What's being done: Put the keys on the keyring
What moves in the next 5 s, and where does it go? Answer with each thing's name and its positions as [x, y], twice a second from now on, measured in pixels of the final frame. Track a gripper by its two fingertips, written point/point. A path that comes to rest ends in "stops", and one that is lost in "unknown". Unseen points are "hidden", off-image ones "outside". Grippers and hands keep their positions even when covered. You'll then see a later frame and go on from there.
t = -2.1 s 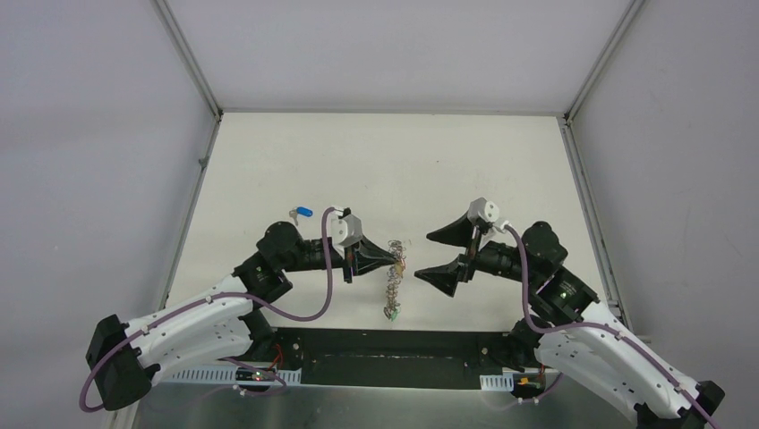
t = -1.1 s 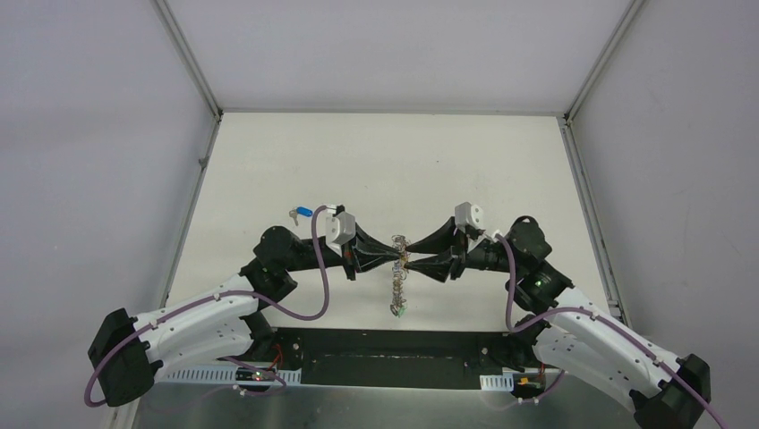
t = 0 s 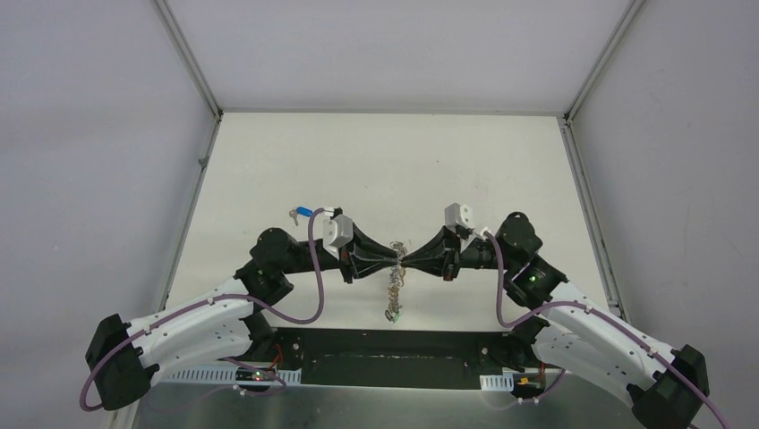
large metal keyring with tagged keys: [396, 279] [408, 286] [414, 290] [420, 294] [423, 296] [421, 293] [420, 290] stops
robot's left gripper: [397, 253]/[397, 259] [390, 251]/[392, 265] [410, 270]/[410, 281] [426, 272]/[426, 280] [428, 280]/[428, 282] [429, 280]/[429, 280] [422, 280]/[422, 280] [419, 269]/[419, 269] stops
robot's right gripper: [401, 260]/[401, 260] [412, 267]/[412, 267] [430, 278]/[430, 278] [431, 281]/[431, 281] [430, 281]/[430, 281] [429, 282]/[429, 281] [428, 283]/[434, 257] [429, 271]/[434, 248] [433, 281]/[433, 265] [425, 274]/[425, 266] [427, 273]/[427, 273]

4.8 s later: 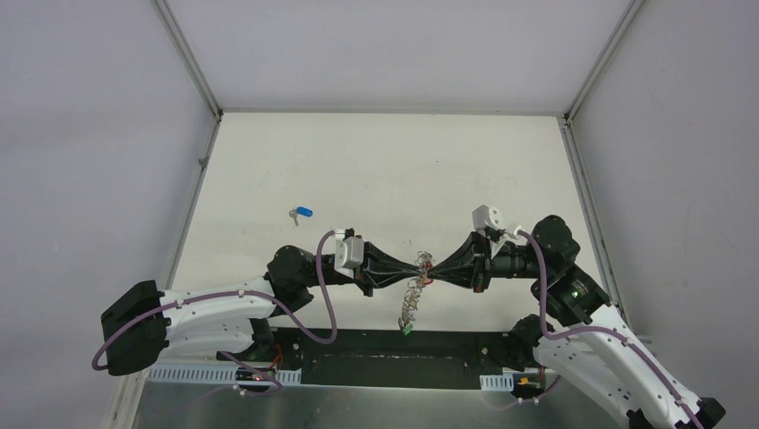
robot's right gripper: [427, 273]/[427, 273] [428, 275]/[428, 275] [426, 278]/[426, 278] [431, 292]/[430, 269] [426, 279]/[425, 271] [427, 276]/[427, 276] [425, 277]/[425, 277] [422, 280]/[423, 274] [432, 285]/[433, 266] [424, 274]/[424, 263] [422, 275]/[421, 267]

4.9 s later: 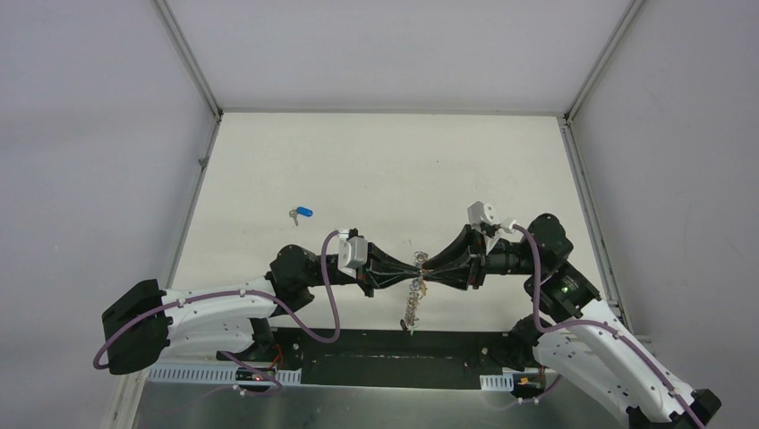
large metal keyring with tagged keys: [416, 289] [416, 290] [417, 294] [422, 296] [430, 299] [431, 299] [433, 300] [435, 302] [433, 301] [429, 299] [433, 291]
robot's left gripper: [419, 271]/[419, 271] [419, 271]/[419, 271] [411, 261]/[411, 276] [404, 252]/[406, 275] [421, 267]/[421, 283] [436, 278]/[435, 289] [440, 281]/[439, 285] [441, 284]/[441, 284] [439, 287]/[439, 287] [435, 286]/[435, 286] [436, 275]/[436, 275]
robot's right gripper: [422, 274]/[422, 266] [420, 272]/[420, 272] [423, 278]/[423, 278] [431, 278]/[431, 278] [439, 283]/[439, 283] [440, 284]/[440, 284] [439, 284]/[439, 284] [440, 286]/[440, 286] [439, 285]/[439, 285] [441, 287]/[444, 263] [441, 281]/[443, 266]

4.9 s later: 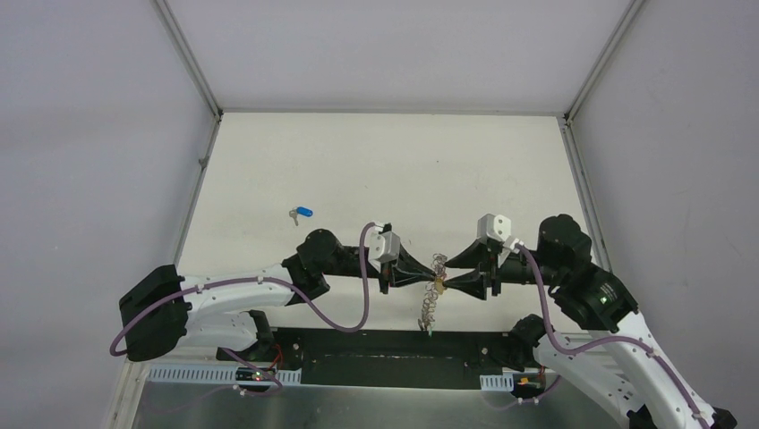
robot's right gripper: [442, 281]/[444, 265] [439, 275]/[439, 268] [435, 272]/[435, 270] [435, 276]/[435, 276] [437, 278]/[437, 278] [439, 280]/[439, 280] [439, 280]/[439, 280] [440, 280]/[440, 280] [440, 280]/[440, 280] [440, 271]/[447, 254] [433, 265]/[437, 252]

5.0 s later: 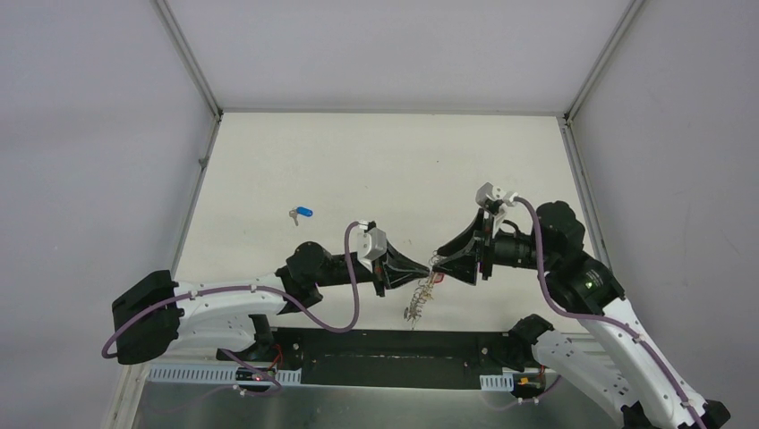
robot's right gripper: [433, 265]/[437, 252] [435, 269]/[437, 260] [433, 270]/[434, 264] [434, 268]/[434, 267] [435, 270]/[435, 270] [432, 274]/[432, 274] [429, 274]/[429, 274] [428, 277]/[430, 269] [445, 288]/[445, 271] [434, 275]/[434, 266] [428, 273]/[428, 266]

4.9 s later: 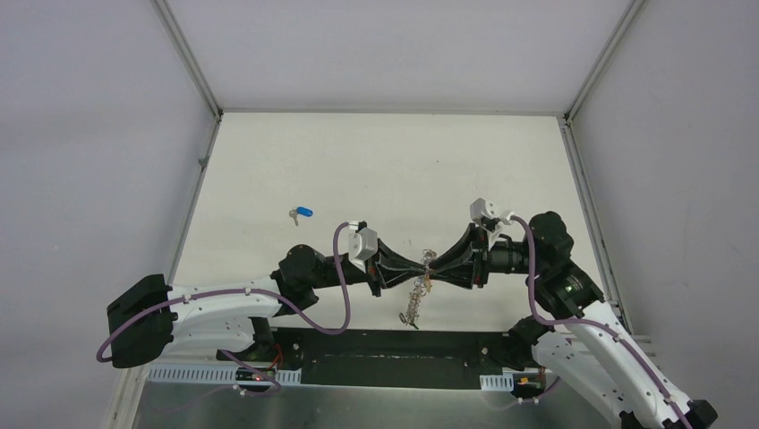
large metal keyring with tagged keys: [421, 286] [421, 289] [427, 293] [435, 294] [438, 304] [438, 305] [434, 306] [428, 289] [426, 287] stops
robot's left gripper: [425, 269]/[425, 269] [425, 270]/[425, 270] [422, 257]/[423, 271] [426, 265]/[427, 282] [440, 274]/[440, 286] [445, 284]/[445, 289] [443, 287]/[443, 287] [436, 271]/[436, 271] [436, 265]/[436, 265] [431, 262]/[431, 262] [430, 261]/[430, 261]
robot's right gripper: [428, 273]/[429, 266] [427, 269]/[427, 269] [433, 273]/[433, 273] [443, 277]/[443, 277] [444, 288]/[444, 288] [444, 288]/[444, 288] [444, 289]/[446, 272] [440, 280]/[443, 269] [436, 275]/[438, 267] [442, 283]/[446, 267] [435, 278]/[436, 268]

